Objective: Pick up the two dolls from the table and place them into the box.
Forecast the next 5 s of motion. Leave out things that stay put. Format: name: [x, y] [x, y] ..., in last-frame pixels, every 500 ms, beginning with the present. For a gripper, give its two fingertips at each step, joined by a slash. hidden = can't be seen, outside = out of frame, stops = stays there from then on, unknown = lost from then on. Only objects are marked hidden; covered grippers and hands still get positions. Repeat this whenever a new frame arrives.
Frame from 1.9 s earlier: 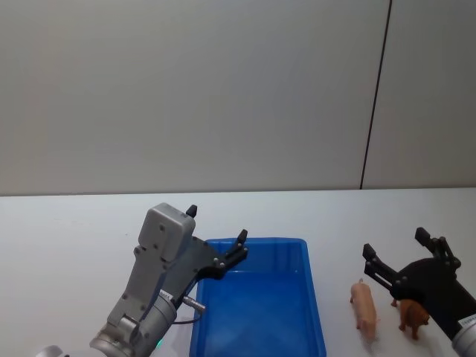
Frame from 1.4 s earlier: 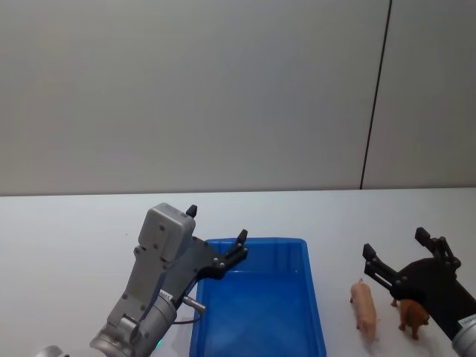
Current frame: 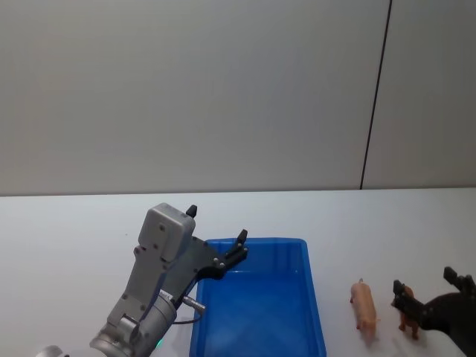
brown toy lion: [411, 310] [411, 310] [409, 306] [403, 286] [382, 266] [324, 280] [268, 324] [242, 338] stops
robot's right gripper: [396, 285]/[444, 271] [395, 309]/[439, 296] [403, 316]/[425, 310] [402, 302]/[421, 295] [375, 274]/[395, 265] [323, 264]/[341, 253] [285, 272]/[316, 251] [302, 274]/[343, 250] [337, 283]/[381, 262] [358, 307]/[402, 290] [356, 327]/[399, 309]

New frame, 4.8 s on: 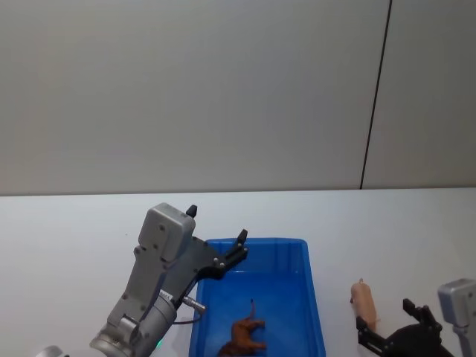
brown toy lion: [242, 338] [242, 338] [242, 338] [242, 338] [242, 338] [242, 338] [225, 339] stops
pink toy pig: [364, 309] [364, 309] [362, 307] [353, 291] [340, 259] [300, 273] [260, 292] stops
robot's left gripper: [193, 209]/[241, 233] [193, 209]/[241, 233] [193, 209]/[241, 233] [193, 209]/[241, 233] [193, 209]/[241, 233] [193, 209]/[241, 233] [193, 209]/[241, 233] [193, 209]/[241, 233] [191, 213]/[238, 236] [163, 236]/[211, 254] [129, 274]/[177, 288]
robot's right gripper: [358, 321]/[402, 304] [350, 329]/[388, 313] [354, 323]/[373, 314] [362, 308]/[373, 303] [350, 275]/[362, 269] [305, 259]/[321, 249] [287, 262]/[323, 243] [323, 265]/[368, 248] [353, 268]/[401, 254] [362, 270]/[411, 256] [365, 270]/[413, 257]

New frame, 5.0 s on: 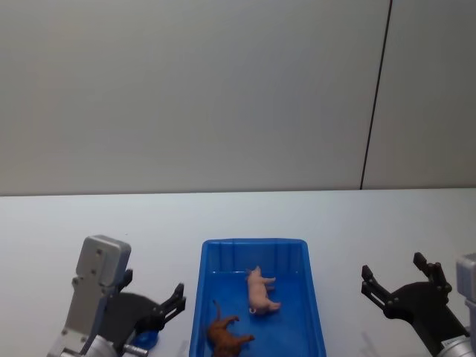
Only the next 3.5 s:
round blue toy: [143, 332] [143, 332] [142, 332] [146, 322] [155, 298] [175, 267] [225, 253] [286, 331]
robot's left gripper: [129, 274]/[177, 288] [118, 303]/[165, 316] [126, 318]/[161, 330] [136, 322]/[150, 328] [142, 302]/[152, 306] [171, 259]/[178, 263] [220, 228]/[232, 237] [258, 207]/[291, 233]

